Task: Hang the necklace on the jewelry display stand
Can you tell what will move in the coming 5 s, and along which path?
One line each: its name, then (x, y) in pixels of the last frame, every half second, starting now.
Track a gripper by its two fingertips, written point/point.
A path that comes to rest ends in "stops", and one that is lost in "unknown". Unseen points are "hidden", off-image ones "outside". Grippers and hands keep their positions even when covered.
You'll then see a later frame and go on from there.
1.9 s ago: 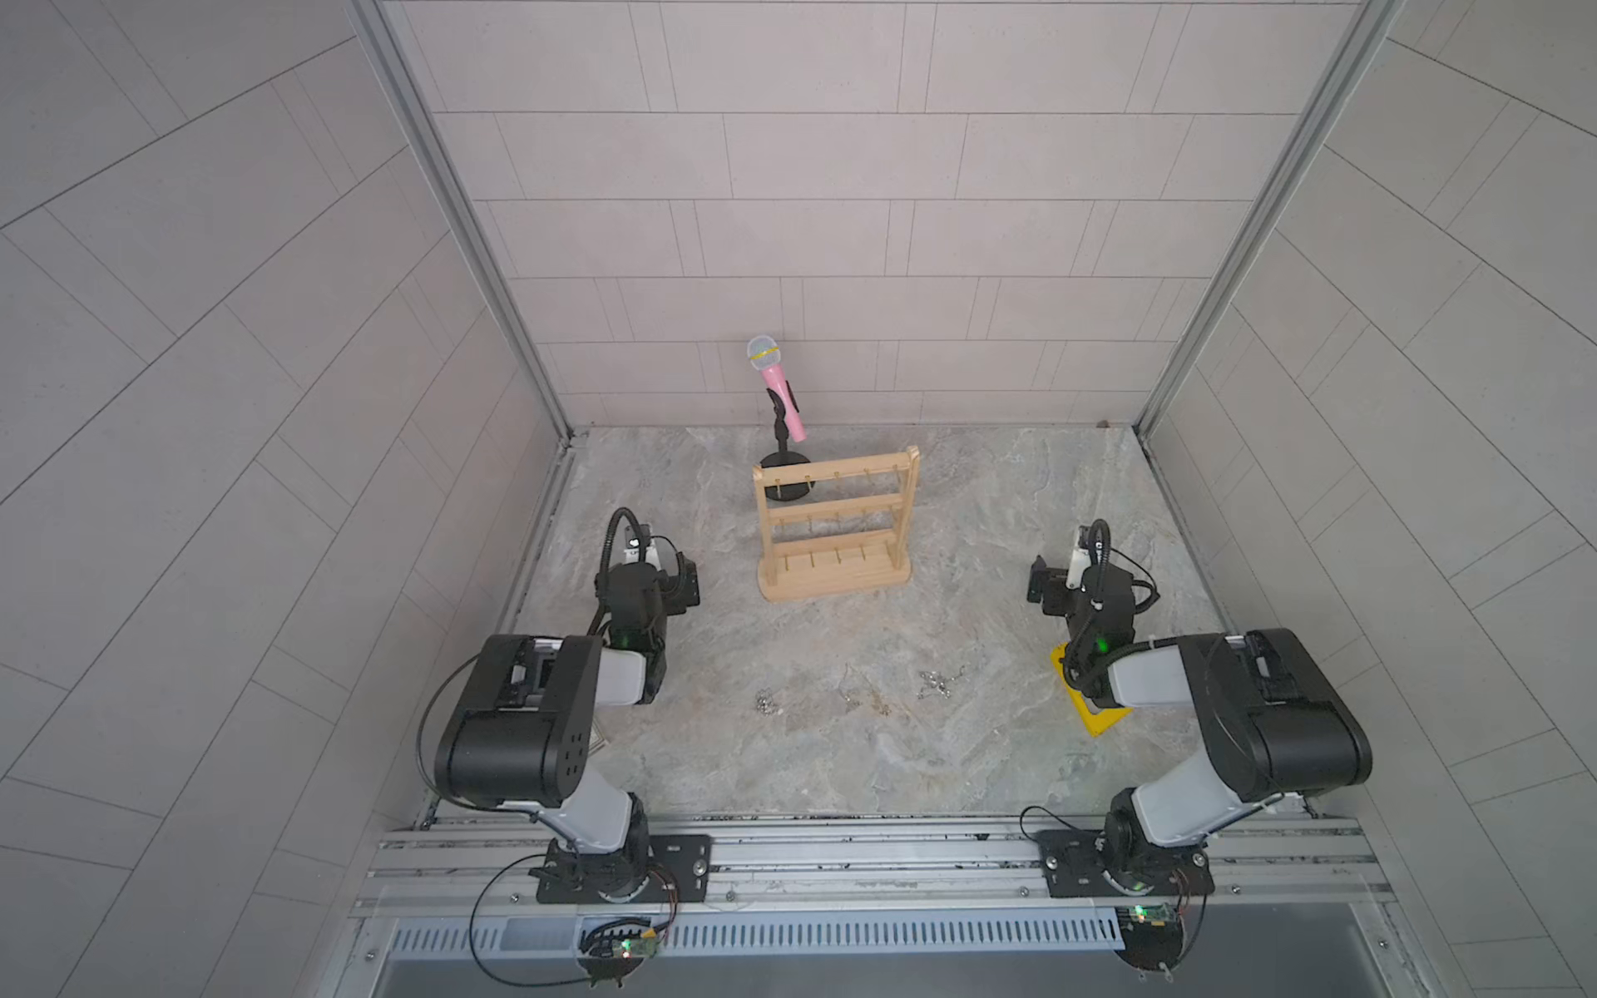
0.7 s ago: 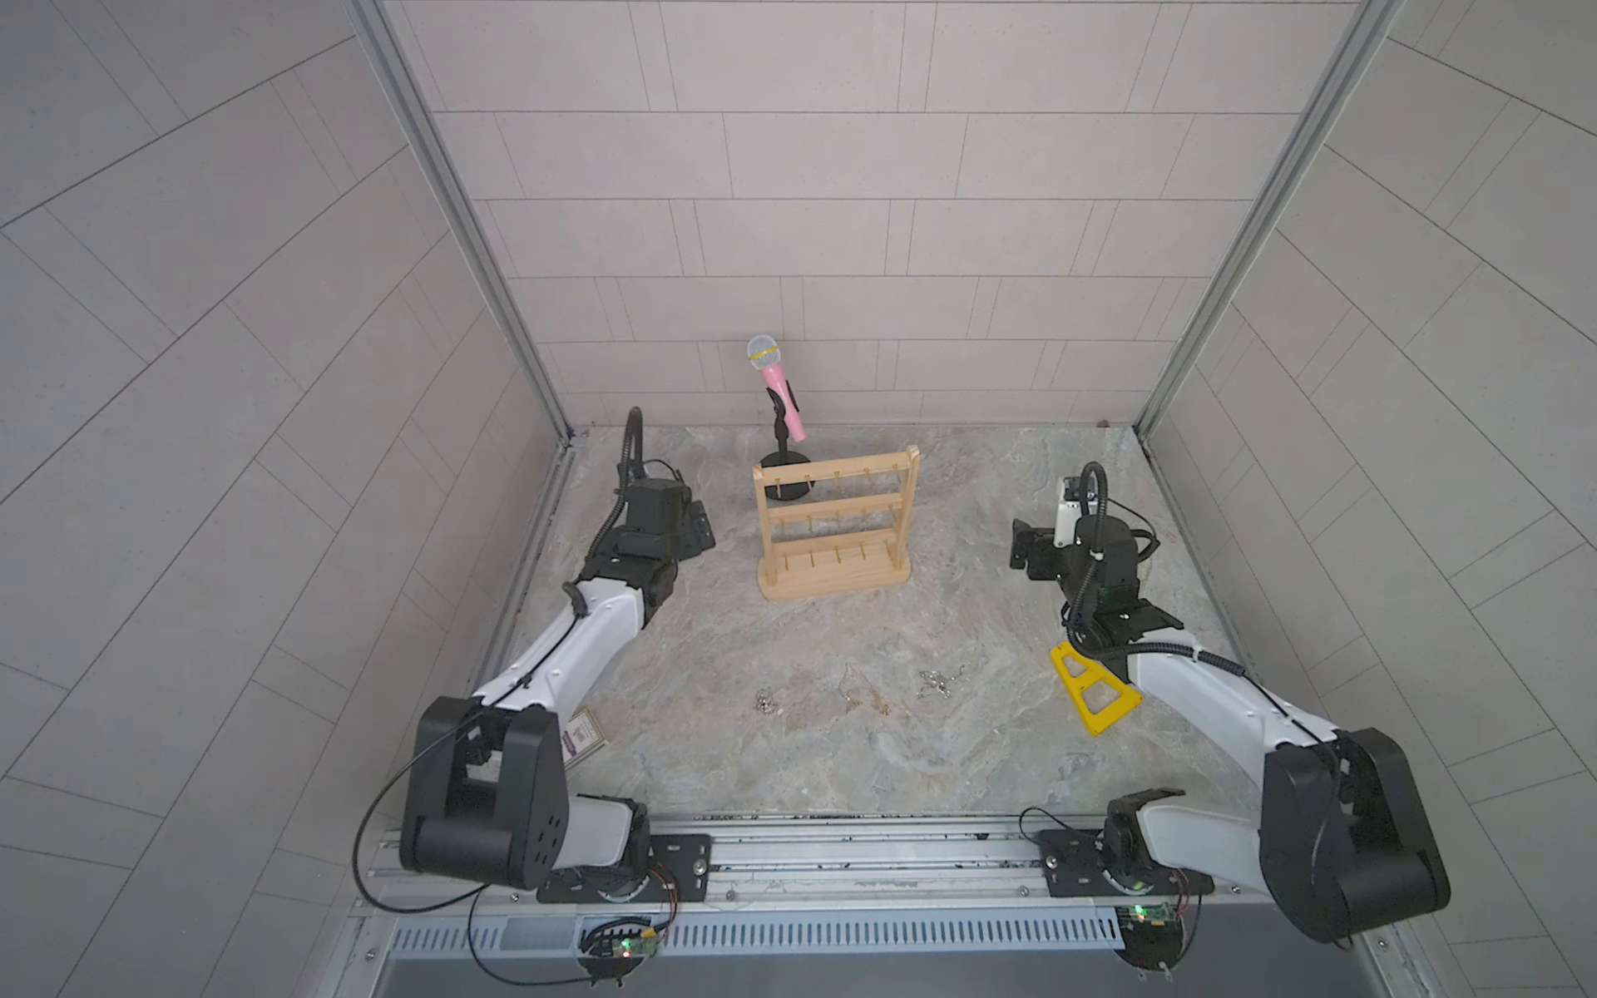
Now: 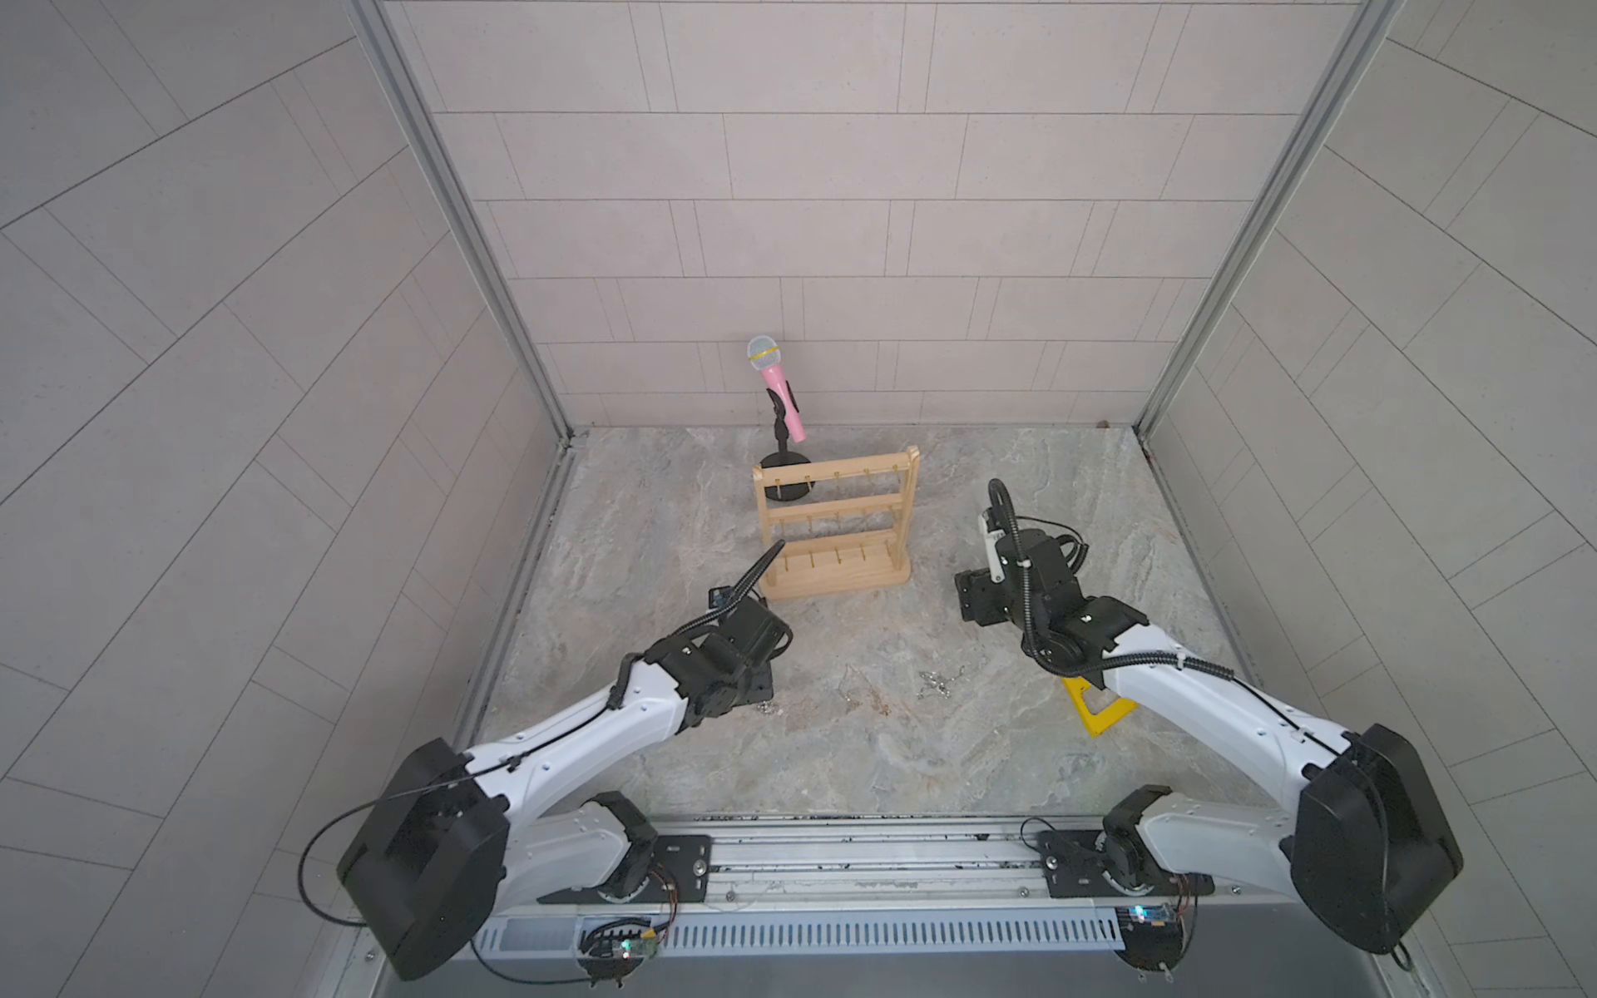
thin chain necklace: (769, 706) hidden hidden hidden hidden (776, 689) (785, 675) (798, 657) (814, 649) stops
left gripper: (749, 694)/(771, 691) (760, 704)/(781, 702) (765, 706)/(781, 703) (772, 704)/(779, 704) (772, 691)/(777, 691) (771, 668)/(776, 668) (780, 644)/(785, 644) (794, 623)/(798, 623) (811, 616)/(814, 616) stops
right gripper: (963, 619)/(961, 591) (961, 622)/(956, 592) (961, 623)/(956, 593) (961, 624)/(956, 594) (952, 631)/(946, 601) (926, 663)/(908, 631) (878, 670)/(857, 644) (830, 664)/(811, 645) (825, 647)/(815, 633) (816, 633)/(821, 614) (814, 626)/(818, 614)

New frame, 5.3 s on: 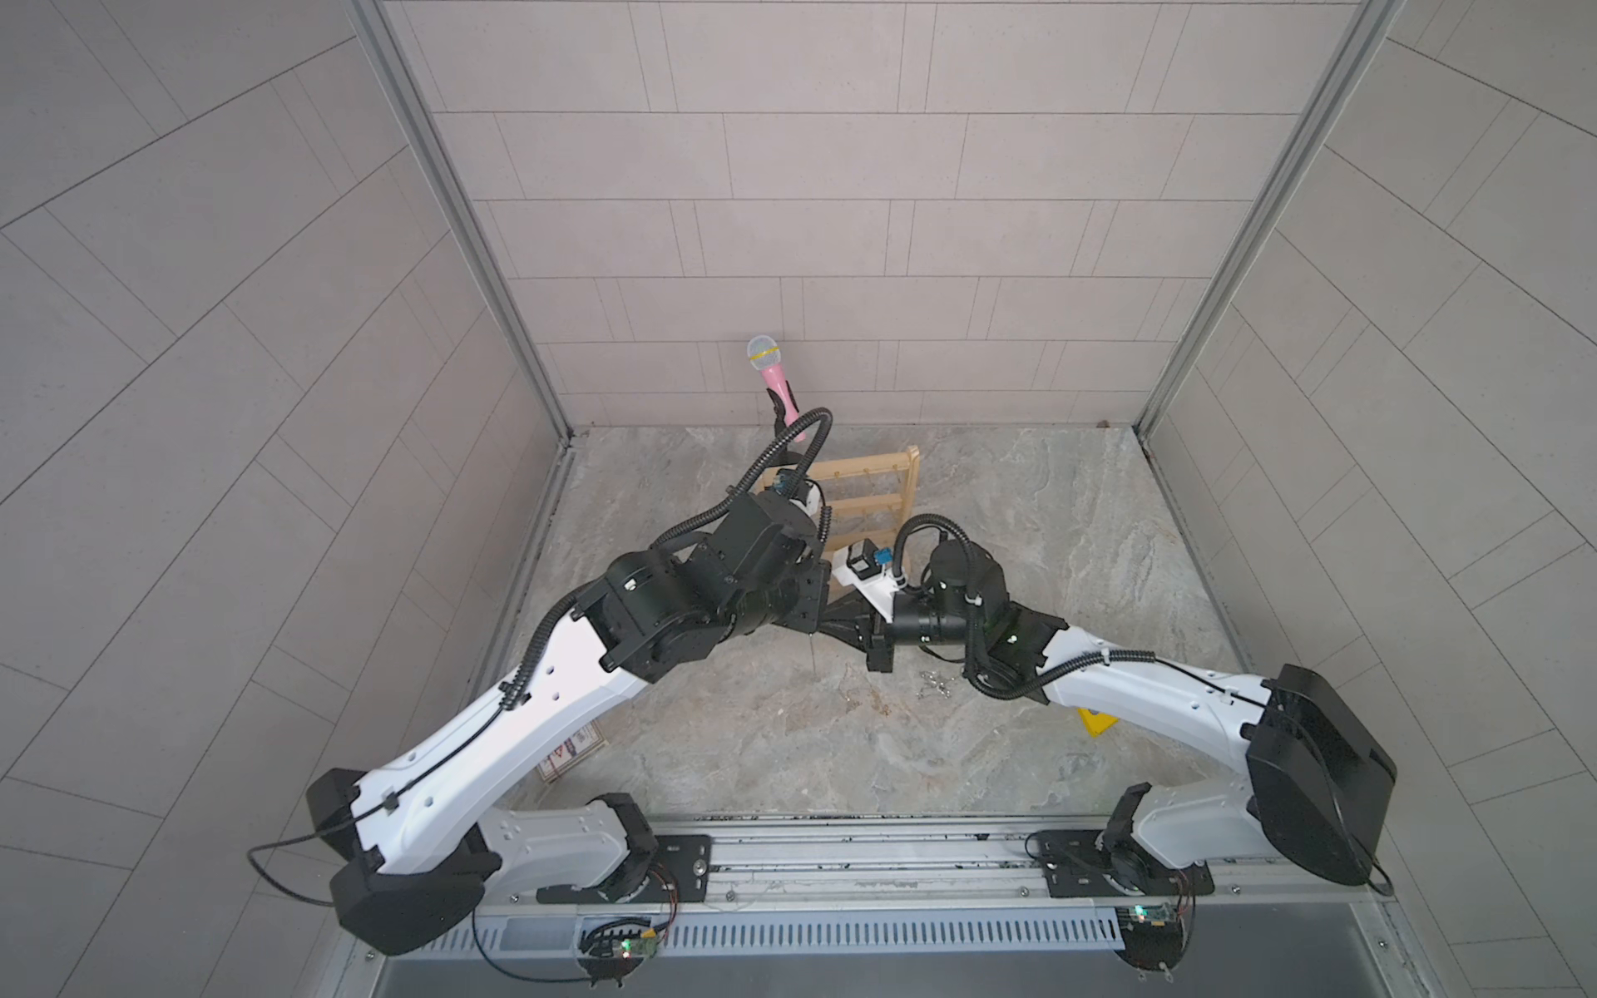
thin chain necklace: (816, 649) (815, 647) (813, 646) (822, 638) (840, 620) (847, 610) stops
left gripper: (814, 616)/(816, 616) (811, 614)/(815, 614) (807, 609)/(814, 609) (795, 600)/(808, 606) (810, 611)/(822, 618) (825, 603)/(838, 609) (836, 590)/(851, 595) stops
right gripper: (814, 621)/(816, 614) (812, 619)/(813, 612) (810, 616)/(810, 611) (820, 609)/(820, 604) (837, 584)/(837, 579) (843, 570)/(843, 565) stops

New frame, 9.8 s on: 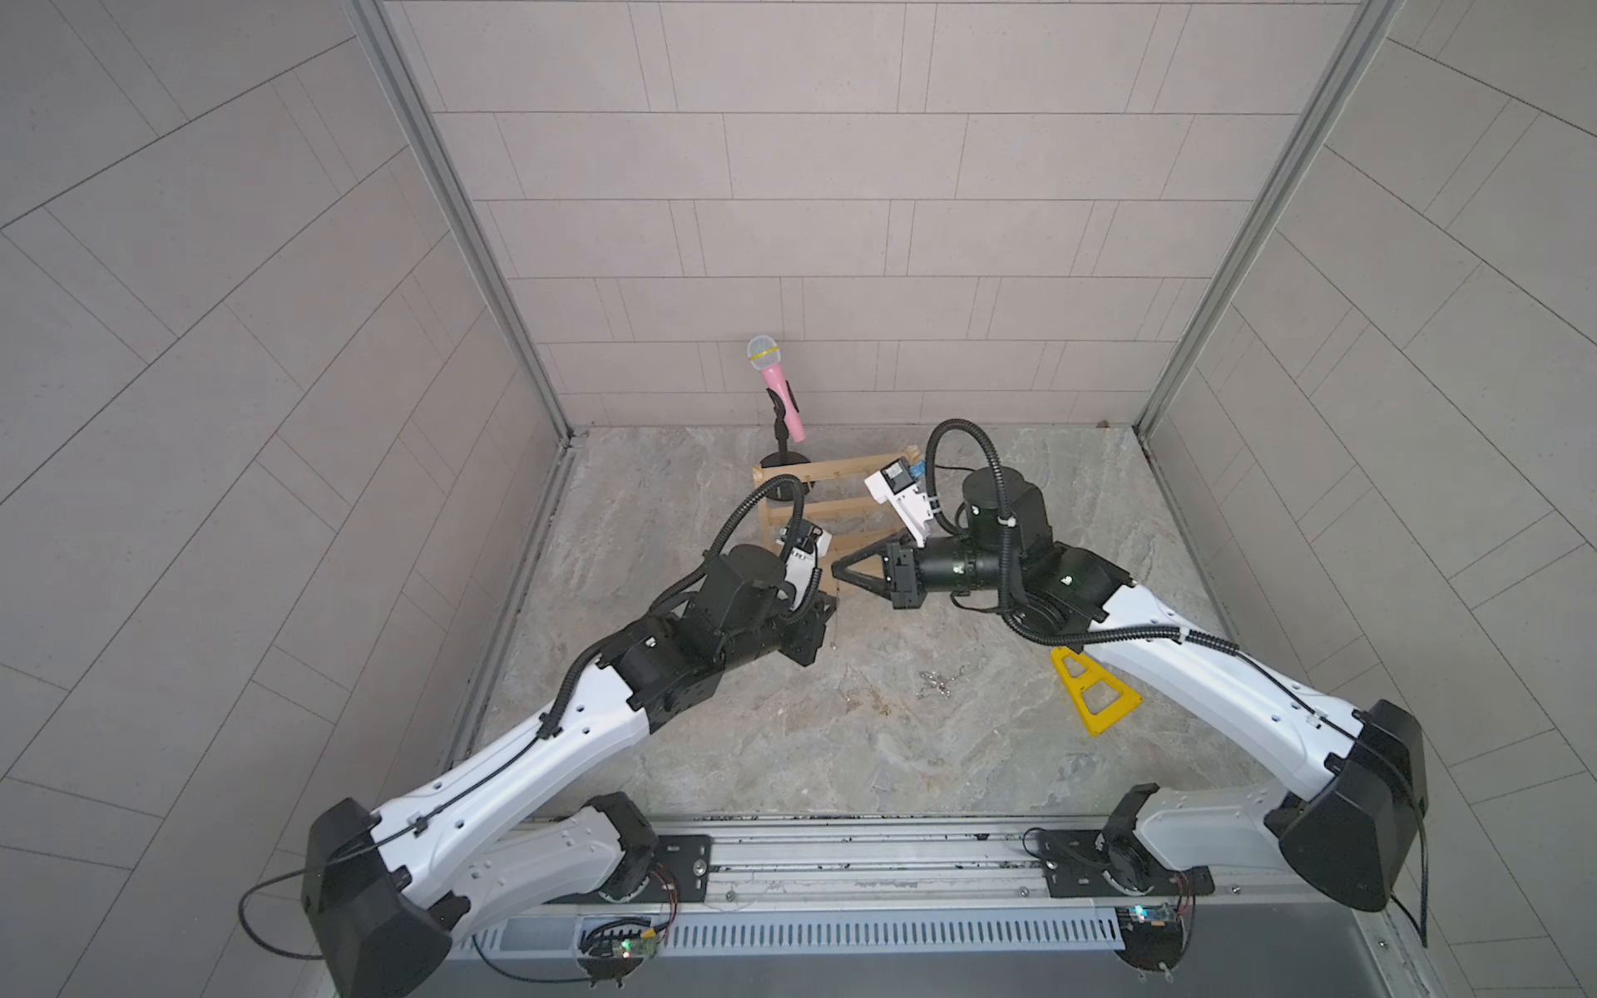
left gripper: (826, 594)/(838, 599) (821, 589)/(833, 594) (818, 576)/(833, 581) (814, 563)/(829, 576) (812, 560)/(828, 573) (812, 558)/(826, 570) (815, 557)/(826, 567) (821, 556)/(826, 561) (819, 555)/(823, 558) (810, 547)/(812, 552) (804, 539)/(807, 544)

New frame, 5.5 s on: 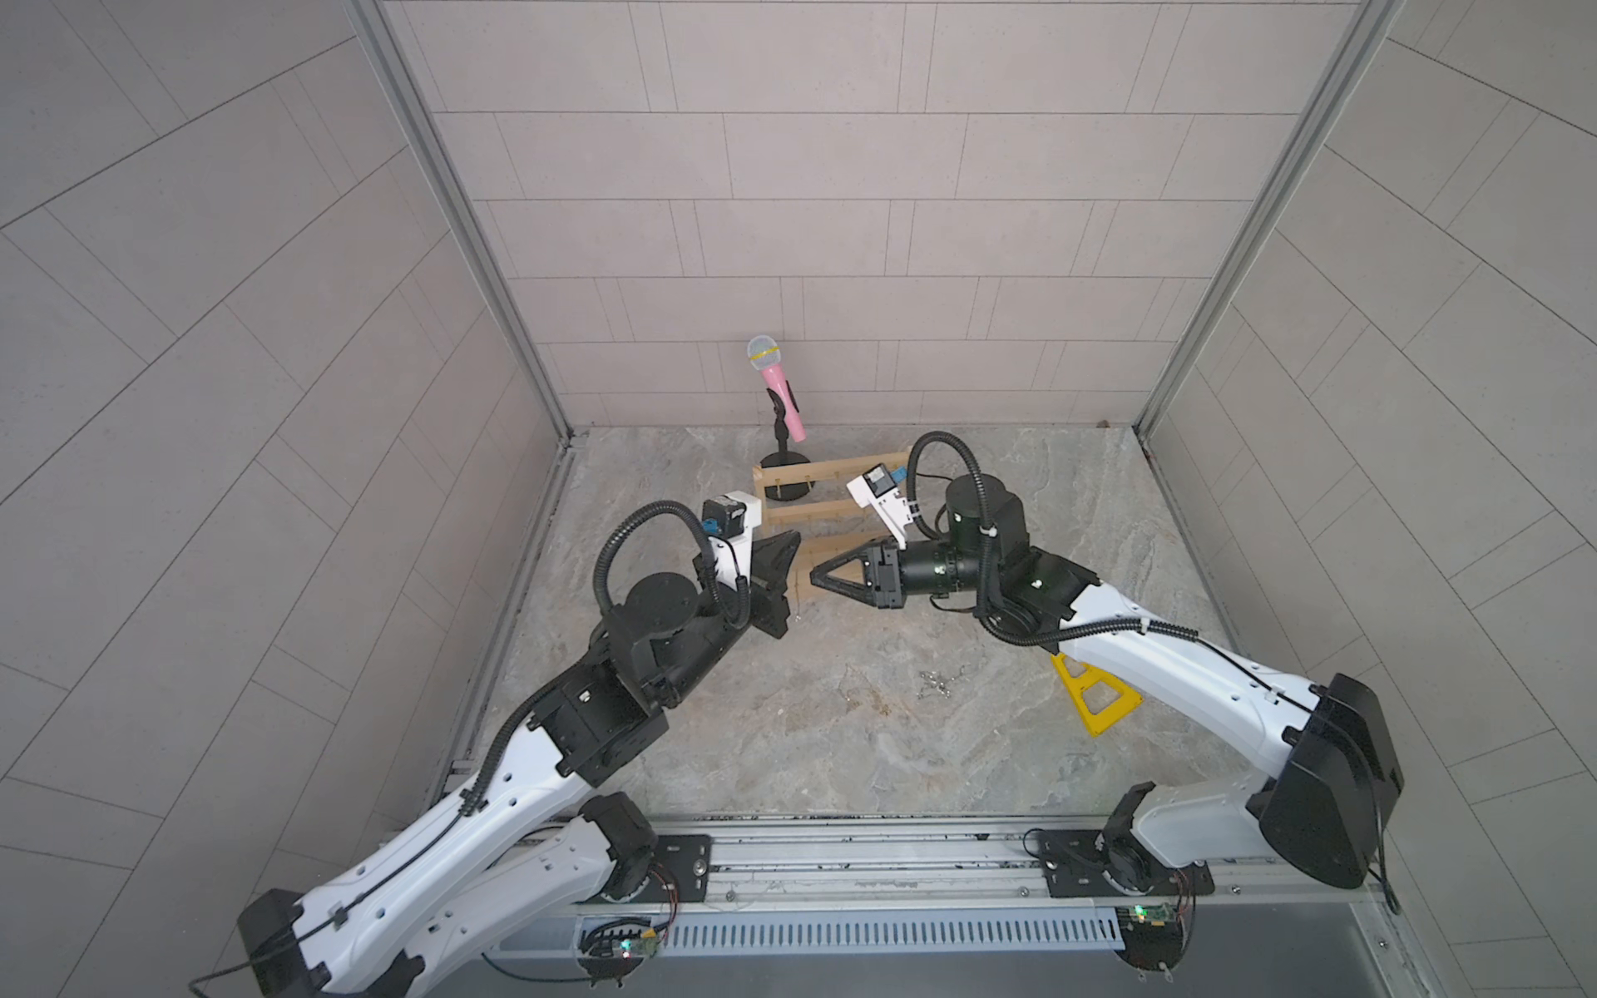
thin chain necklace: (808, 601) (801, 599) (801, 599) (801, 598) (801, 595) (801, 591) (801, 591) (799, 565) (792, 550) (784, 538) (779, 531)
left gripper: (798, 531)/(801, 536) (798, 534)/(801, 539) (801, 536)/(803, 541) (803, 538)/(806, 543) (803, 533)/(805, 538) (801, 529)/(803, 534) (799, 529)/(801, 534) (786, 521)/(789, 526) (775, 508)/(778, 512) (765, 494)/(767, 497) (761, 486)/(764, 488)
right gripper: (808, 579)/(808, 574) (801, 564)/(801, 559) (798, 564)/(798, 559) (795, 565)/(795, 560) (791, 571)/(791, 566) (793, 570)/(793, 565) (801, 562)/(801, 557) (807, 522)/(807, 517) (799, 506)/(799, 501) (787, 495)/(787, 490) (780, 488)/(780, 483)

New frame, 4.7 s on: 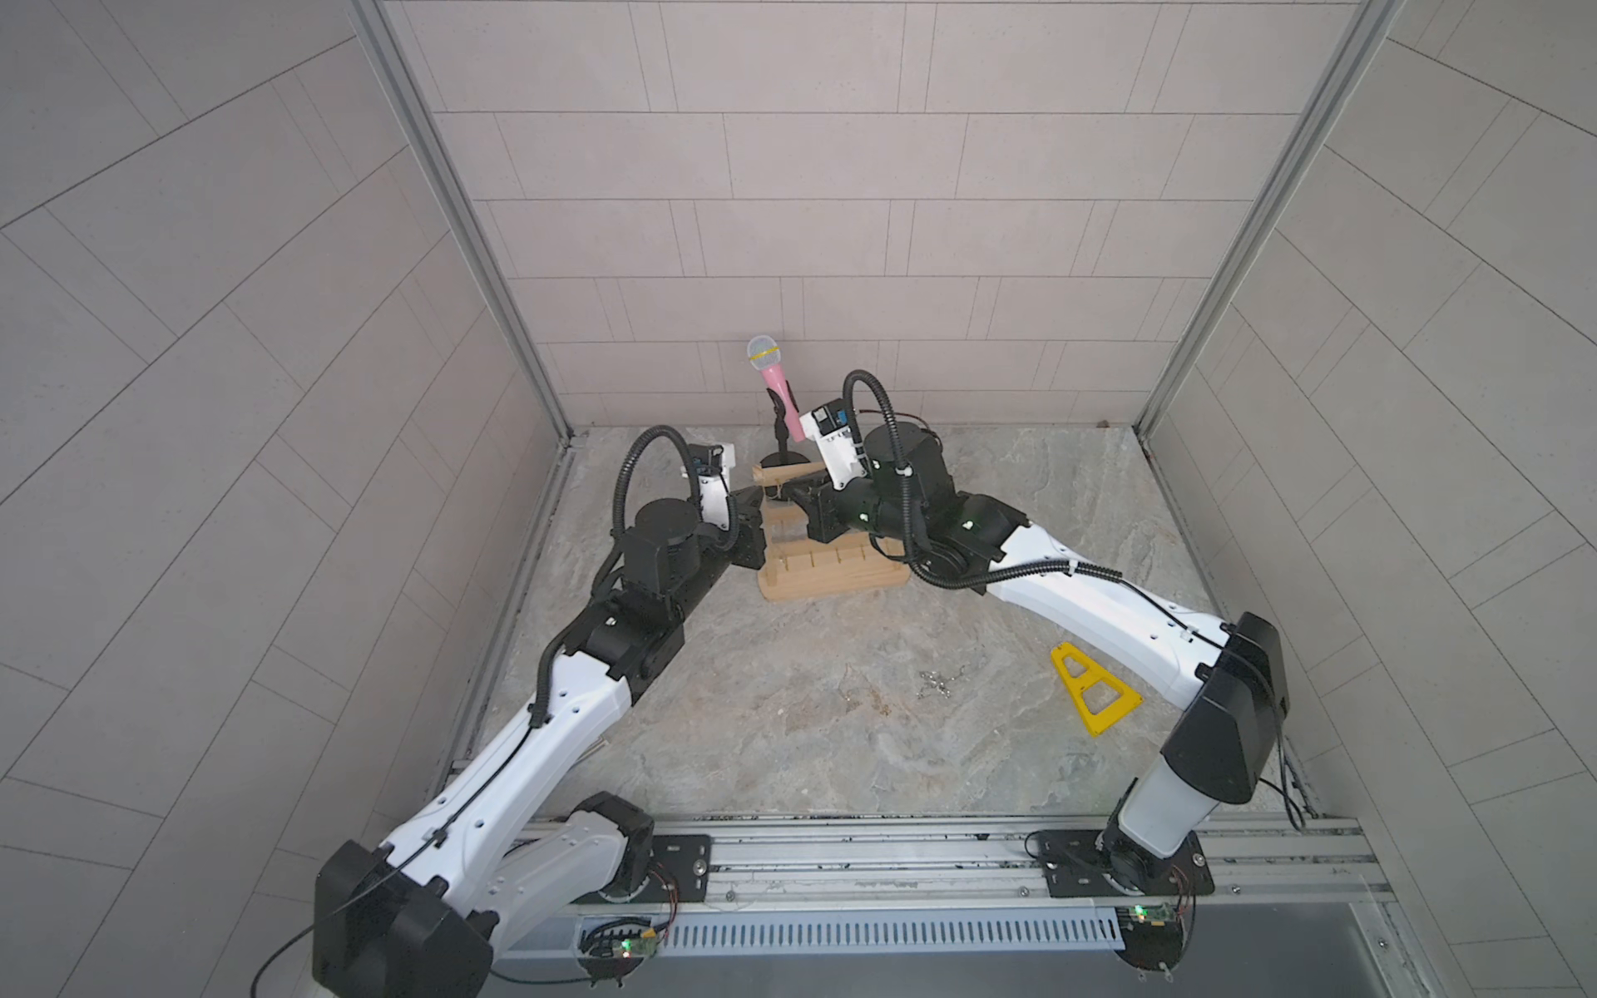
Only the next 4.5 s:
left gripper: (761, 489)/(764, 492) (761, 484)/(764, 487) (766, 479)/(768, 482) (771, 481)/(773, 484) (766, 484)/(776, 486) (750, 489)/(764, 494) (717, 528)/(735, 533) (705, 555)/(725, 560) (694, 561)/(716, 566) (694, 563)/(716, 568)
right gripper: (783, 492)/(783, 487) (779, 487)/(779, 482) (781, 489)/(781, 484) (786, 491)/(786, 486) (788, 496)/(791, 487) (805, 499)/(812, 484) (830, 558)/(843, 543) (802, 570)/(817, 553) (786, 557)/(802, 543) (782, 552)/(800, 539)

